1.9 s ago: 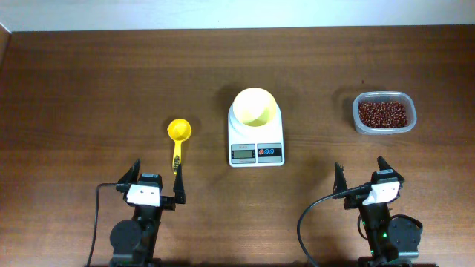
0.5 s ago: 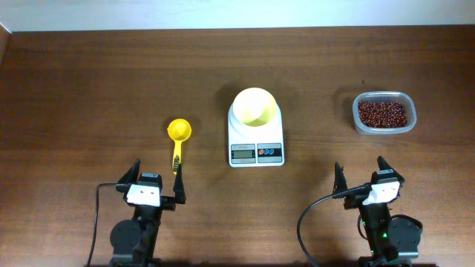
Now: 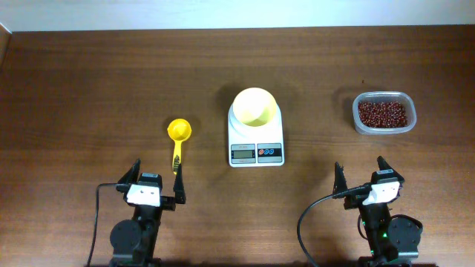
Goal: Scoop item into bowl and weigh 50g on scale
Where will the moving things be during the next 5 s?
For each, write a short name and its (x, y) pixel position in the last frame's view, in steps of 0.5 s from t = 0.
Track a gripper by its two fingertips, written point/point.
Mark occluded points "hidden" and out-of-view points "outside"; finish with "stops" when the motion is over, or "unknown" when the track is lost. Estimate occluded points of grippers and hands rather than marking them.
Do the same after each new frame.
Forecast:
yellow measuring scoop: (179, 140) (179, 140) (179, 140) (179, 140) (179, 140) (179, 140) (177, 139) (173, 112) (172, 98) (175, 102) (177, 105)
robot's left gripper: (140, 161)/(179, 165) (134, 158)/(176, 164) (134, 112)/(175, 121) (157, 122)/(189, 127) (150, 123)/(182, 127) (158, 129)/(179, 132) (168, 130)/(168, 130) (162, 107)/(162, 107) (145, 103)/(145, 103) (157, 110)/(157, 110) (157, 109)/(157, 109)
robot's right gripper: (338, 163)/(378, 158) (338, 163)/(378, 158) (338, 163)/(377, 158) (338, 163)/(377, 158) (338, 163)/(377, 158) (338, 163)/(377, 158) (338, 163)/(377, 158) (338, 163)/(377, 158) (338, 163)/(377, 158) (338, 163)/(377, 157) (361, 159)/(403, 161)

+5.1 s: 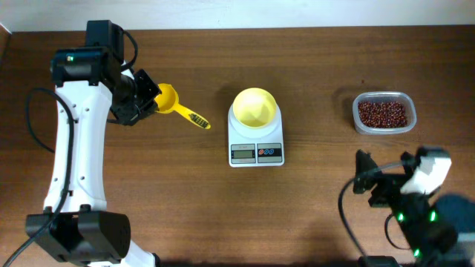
yellow measuring scoop: (177, 105) (177, 96) (232, 90) (247, 92) (256, 92) (258, 92) (261, 93) (300, 105) (346, 107) (367, 106) (395, 109)
robot's left gripper: (157, 109)/(157, 109) (158, 109)/(158, 108) (212, 99)/(212, 99) (233, 106)/(233, 106) (235, 102)/(235, 101) (239, 101)/(240, 100) (230, 118)/(255, 84) (181, 106)/(200, 68) (183, 104)/(184, 102) (218, 125)/(218, 125) (244, 137)/(244, 137)
robot's right gripper: (359, 152)/(401, 154) (283, 97)/(290, 96) (254, 99)/(263, 110) (258, 97)/(263, 103) (259, 98)/(262, 102) (261, 100)/(261, 100) (263, 100)/(263, 100) (290, 107)/(290, 107) (345, 114)/(345, 114) (360, 114)/(360, 114) (387, 115)/(387, 115)

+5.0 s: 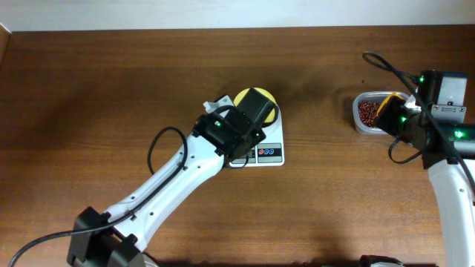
robot's left gripper: (244, 137)/(244, 137) (250, 144)/(250, 144) (259, 145)/(259, 145) (258, 150)/(258, 150) stops

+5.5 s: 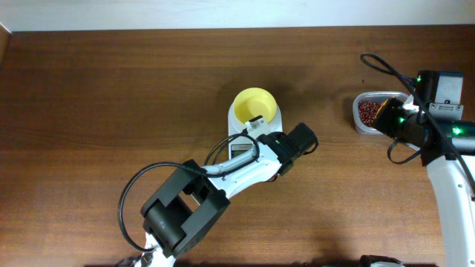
yellow measuring scoop: (391, 113) (391, 113) (391, 114) (392, 115) (394, 120) (396, 127) (397, 126) (399, 122) (399, 120) stops
robot's left gripper: (261, 151)/(261, 151) (261, 150)/(261, 150) (261, 151)/(261, 151) (255, 151)/(255, 151) (215, 119)/(215, 119) (197, 118)/(197, 118) (195, 117)/(195, 117) (204, 130)/(204, 130) (192, 126)/(222, 147) (194, 137)/(221, 166) (204, 137)/(229, 165)
robot's right gripper: (385, 119)/(385, 119) (385, 119)/(385, 119) (385, 119)/(385, 119) (385, 121)/(385, 121) (384, 126)/(384, 126) (390, 133)/(390, 134) (389, 134)/(389, 134) (391, 128)/(391, 128) stops

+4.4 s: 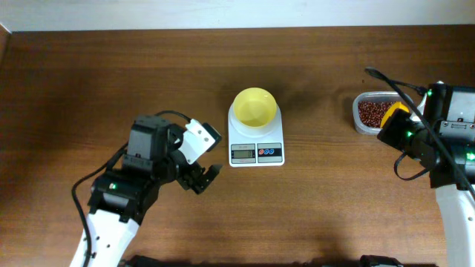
yellow measuring scoop: (399, 119) (399, 119) (401, 110) (403, 105) (396, 111) (390, 114) (387, 114) (385, 115) (386, 110) (389, 104) (377, 98)
scoopful of red beans: (373, 113) (373, 113) (373, 113) (373, 113) (373, 113) (373, 113) (373, 112) (373, 112) (374, 106) (376, 99) (364, 93)
robot's left gripper: (193, 136)/(221, 165) (203, 136)/(228, 165) (206, 136)/(231, 165) stops
robot's right gripper: (391, 127)/(391, 127) (391, 126)/(391, 126) (393, 116)/(393, 116) (400, 110)/(400, 110) (392, 119)/(392, 119) (381, 122)/(381, 122) (380, 122)/(380, 122) (377, 120)/(377, 120) (390, 119)/(390, 119) (396, 115)/(396, 115) (386, 104)/(386, 105)

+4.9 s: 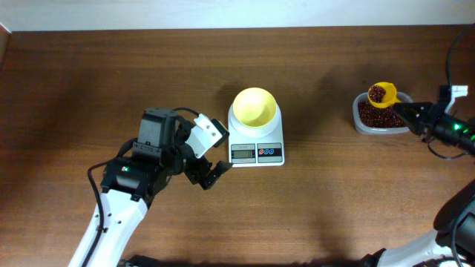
yellow measuring scoop: (390, 99) (325, 95) (280, 98) (275, 95) (272, 96) (271, 97) (279, 89) (328, 86) (405, 105) (395, 117) (385, 116)
scoopful of red beans: (377, 93) (313, 93) (268, 97) (263, 93) (259, 101) (254, 110) (254, 113) stops
robot's right gripper: (394, 106)/(394, 106) (329, 102)/(329, 102) (284, 103)/(284, 103) (280, 101)/(280, 101) (274, 104)/(274, 104) (275, 104)/(275, 104) (279, 101)/(279, 101) (340, 87)/(340, 87) (400, 111)/(401, 111) (391, 123)/(391, 123) (379, 127)/(379, 127)

